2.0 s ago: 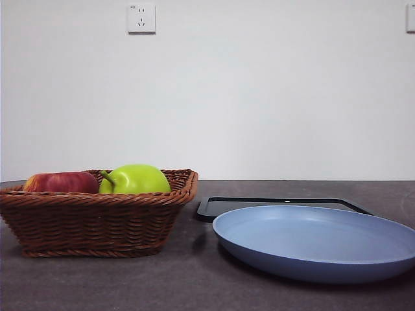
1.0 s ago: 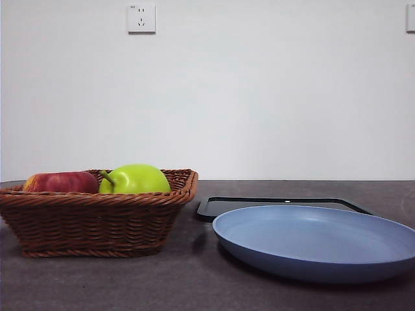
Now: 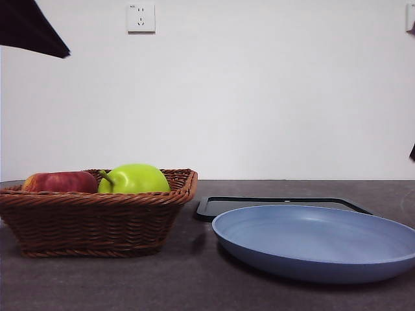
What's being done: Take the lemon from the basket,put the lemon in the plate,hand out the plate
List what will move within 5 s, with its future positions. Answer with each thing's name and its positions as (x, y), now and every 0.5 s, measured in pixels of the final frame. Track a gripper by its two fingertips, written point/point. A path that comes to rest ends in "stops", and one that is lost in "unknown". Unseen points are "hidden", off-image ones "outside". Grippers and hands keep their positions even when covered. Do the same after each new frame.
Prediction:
blue plate: (318, 244) (318, 244) (317, 233) (321, 191) (322, 177) (321, 175) (317, 171) (325, 182) (326, 187) (322, 184) (301, 178)
yellow-green lemon: hidden hidden hidden hidden hidden hidden (227, 67) (296, 132) (307, 159) (304, 156) (290, 163)
left gripper: (65, 56)/(69, 52) (64, 86)/(98, 49) (66, 87)/(101, 52) (85, 107)/(123, 87) (120, 172)/(157, 167) (126, 168)/(166, 164) (204, 74)/(252, 64) (270, 131)/(327, 136) (283, 143)/(339, 144) (270, 86)/(326, 61) outside
right gripper: (411, 158)/(414, 162) (382, 221)/(414, 233) (394, 232)/(410, 243) (401, 185)/(412, 196) (403, 171)/(414, 182) (401, 170)/(412, 181) (398, 169)/(408, 180) (411, 181)/(414, 191) (411, 182)/(414, 192) (404, 182)/(414, 192) (362, 175)/(371, 181)

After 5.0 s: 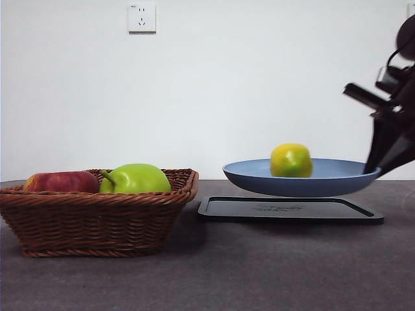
blue plate: (302, 178) (288, 189) (291, 200) stops
yellow-green lemon: (291, 162) (280, 178) (283, 188) stops
right gripper: (364, 175)/(372, 180) (341, 187)/(347, 193) (350, 181)/(363, 187) (365, 141)/(392, 153) outside (379, 12)/(381, 18) (377, 24)/(381, 30) stops

